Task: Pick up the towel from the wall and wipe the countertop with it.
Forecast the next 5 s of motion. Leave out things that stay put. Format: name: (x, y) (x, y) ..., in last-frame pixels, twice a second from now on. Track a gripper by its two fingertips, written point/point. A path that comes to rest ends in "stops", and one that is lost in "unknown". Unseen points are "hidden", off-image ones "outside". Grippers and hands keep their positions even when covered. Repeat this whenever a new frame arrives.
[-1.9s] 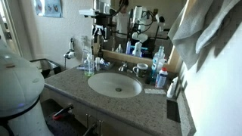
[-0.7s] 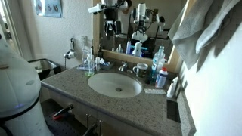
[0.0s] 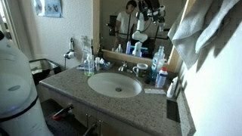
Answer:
gray towel: (200, 26) (200, 26) (200, 26) (200, 26) (200, 26) (200, 21) (200, 15) (184, 15) (162, 20) (149, 33) (138, 58)
gripper: (157, 20)/(147, 20) (187, 3)/(176, 4) outside outside outside outside outside outside outside (158, 6)/(157, 6) (141, 37)/(140, 37)

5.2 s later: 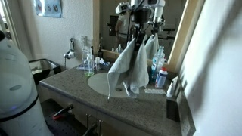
gray towel: (130, 70) (135, 93) (135, 98) (136, 102) (134, 103) (129, 98) (131, 100) (132, 103) (128, 100) (126, 97) (131, 101)
gripper: (137, 50)/(137, 50) (141, 74)/(141, 73) (146, 87)/(146, 86) (150, 98)/(149, 97) (133, 95)/(133, 94) (129, 85)/(129, 84) (143, 92)/(142, 91) (141, 99)/(141, 99) (126, 97)/(126, 97) (131, 92)/(131, 92) (142, 99)/(142, 98)

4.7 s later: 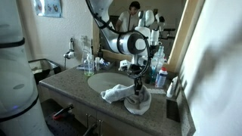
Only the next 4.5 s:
gray towel: (129, 98) (133, 102) (128, 100) (130, 102) (131, 104) (132, 105) (130, 102) stops
gripper: (137, 94)/(136, 94) (143, 102)/(143, 101) (132, 100)/(131, 99) (131, 94)/(131, 94) (142, 101)/(142, 100) (140, 106)/(139, 105) (134, 99)/(133, 99) (138, 99)/(137, 98) (139, 99)/(138, 97) (141, 94)/(138, 89)

